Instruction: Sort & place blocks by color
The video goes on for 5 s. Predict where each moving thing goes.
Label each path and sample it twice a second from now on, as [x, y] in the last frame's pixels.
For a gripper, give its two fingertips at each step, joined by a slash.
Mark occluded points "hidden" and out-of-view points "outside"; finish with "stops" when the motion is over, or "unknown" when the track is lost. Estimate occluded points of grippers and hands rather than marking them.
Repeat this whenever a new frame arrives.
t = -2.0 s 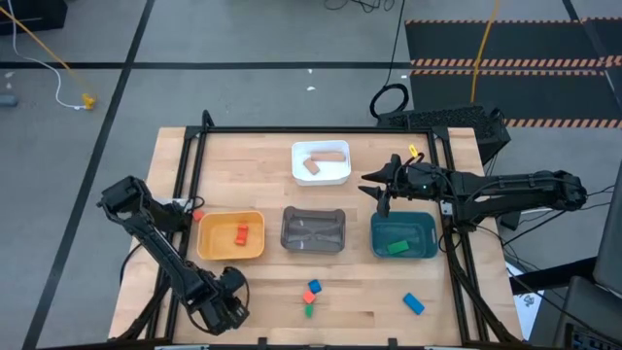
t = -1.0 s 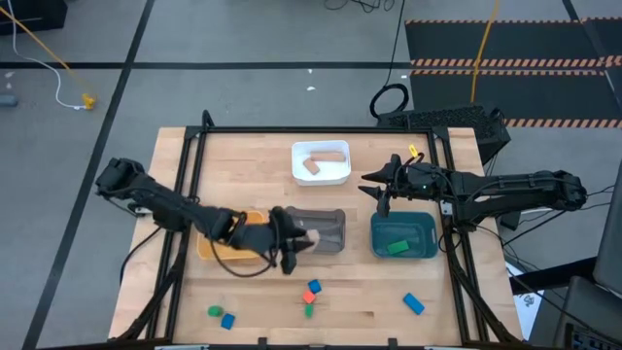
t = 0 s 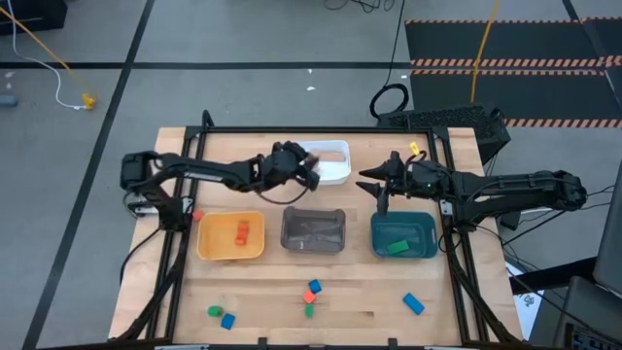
robot's left gripper: [312, 153]/[318, 158] [311, 154]/[316, 158] [304, 155]/[316, 161] [322, 154]/[327, 160] [334, 188]/[336, 195] [337, 202]/[337, 210] [335, 210]/[334, 218] [317, 231]/[315, 239] [315, 232]/[313, 240] [300, 261]/[297, 269] [295, 276]/[292, 284]
robot's right gripper: [356, 183]/[359, 174] [356, 180]/[358, 172] [356, 181]/[359, 173] [356, 202]/[356, 194] [356, 204]/[356, 198] [357, 215]/[356, 207] [363, 234]/[358, 222] [359, 251]/[359, 242] [368, 286]/[373, 282] [400, 314]/[410, 312] [413, 317]/[424, 314]

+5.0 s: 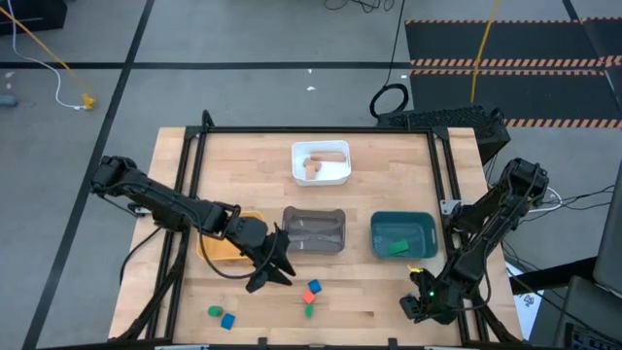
long blue block: [413, 303] [413, 303] [413, 305] hidden hidden [414, 310] [414, 311] [413, 312] hidden hidden [390, 294]
robot's left gripper: [295, 276]/[292, 284] [295, 277]/[291, 286] [298, 272]/[295, 281] [298, 270]/[295, 280] [299, 268]/[296, 277] [304, 255]/[304, 264] [309, 247]/[308, 256] [311, 239]/[311, 248] stops
robot's right gripper: [413, 317]/[424, 314] [403, 310]/[413, 308] [406, 298]/[417, 293] [402, 301]/[412, 295] [405, 309]/[414, 302] [412, 316]/[414, 304] [408, 315]/[411, 302] [413, 318]/[406, 302] [414, 315]/[405, 300] [412, 311]/[406, 301] [394, 303]/[391, 295]

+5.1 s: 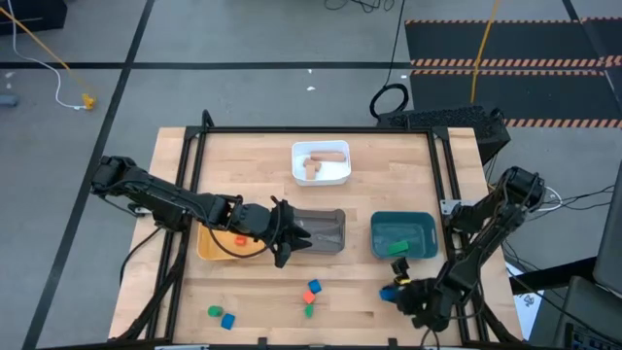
long blue block: [390, 294] [364, 260] [338, 226] [326, 205] [323, 192] [323, 184] [325, 185] [324, 186] [308, 212] [309, 226] [311, 239]
robot's left gripper: [311, 235]/[313, 244] [318, 236]/[318, 246] [322, 228]/[321, 242] [322, 196]/[327, 220] [319, 174]/[328, 196] [321, 177]/[327, 190] [323, 184]/[325, 189] [322, 186]/[324, 191] [306, 213]/[307, 217] [306, 232]/[308, 235] [305, 237]/[307, 242]
robot's right gripper: [386, 297]/[384, 290] [344, 260]/[346, 251] [327, 222]/[330, 213] [324, 197]/[328, 189] [320, 193]/[323, 185] [319, 191]/[322, 183] [319, 190]/[325, 179] [329, 204]/[337, 186] [345, 212]/[352, 197] stops

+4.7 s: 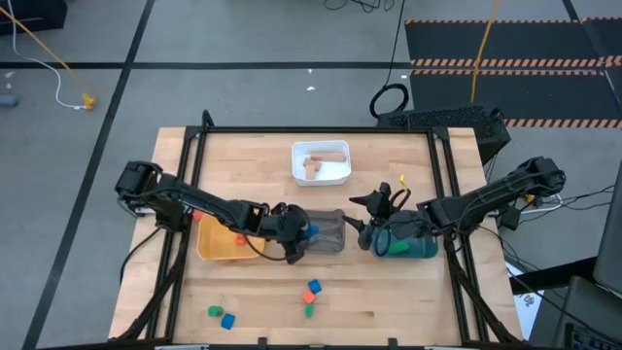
long blue block: [309, 231] [312, 244] stops
green cylinder block: [215, 311] [215, 311] [215, 311] [215, 311] [215, 311] hidden hidden hidden hidden [240, 270] [277, 236]
robot's left gripper: [306, 234]/[307, 238] [306, 236]/[308, 244] [309, 247]/[309, 259] [288, 274]/[290, 287] [248, 296]/[256, 305] [211, 304]/[227, 312] [206, 305]/[223, 314] [212, 307]/[225, 315] [213, 299]/[220, 304] [238, 263]/[244, 269] [280, 229]/[285, 236]

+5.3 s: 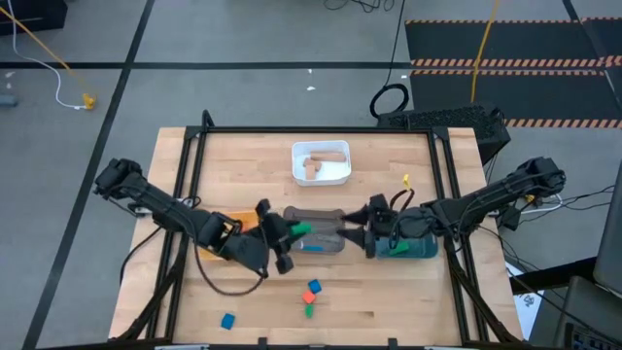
green cylinder block: [300, 228] [330, 244] [339, 240] [341, 230] [341, 227] [349, 216] [368, 221] [386, 226] [396, 228] [392, 228] hidden
robot's left gripper: [302, 223]/[306, 232] [335, 239]/[336, 249] [342, 235]/[343, 246] [344, 226]/[345, 236] [343, 224]/[346, 238] [338, 223]/[341, 238] [327, 213]/[332, 227] [305, 205]/[310, 218] [291, 230]/[294, 243] [261, 262]/[265, 273] [244, 287]/[249, 298]
robot's right gripper: [337, 229]/[340, 217] [341, 240]/[340, 236] [342, 241]/[339, 236] [340, 234]/[338, 231] [339, 233]/[339, 230] [348, 217]/[349, 215] [371, 218]/[373, 216] [385, 232]/[389, 229] [404, 238]/[409, 234] [394, 245]/[403, 239] [369, 251]/[368, 242]

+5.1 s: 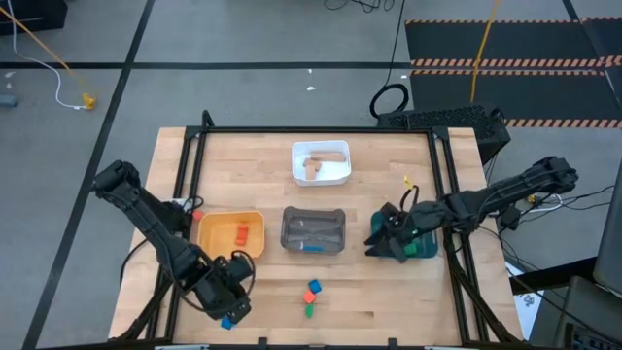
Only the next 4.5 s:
robot's left gripper: [245, 290]/[250, 301] [267, 285]/[271, 297] [290, 268]/[294, 280] [301, 273]/[306, 284] [310, 277]/[314, 289] [306, 284]/[311, 295] [308, 293]/[313, 305] [305, 287]/[316, 307] [307, 286]/[319, 303] [304, 284]/[316, 299]
robot's right gripper: [366, 253]/[365, 244] [347, 275]/[346, 264] [342, 288]/[339, 275] stops

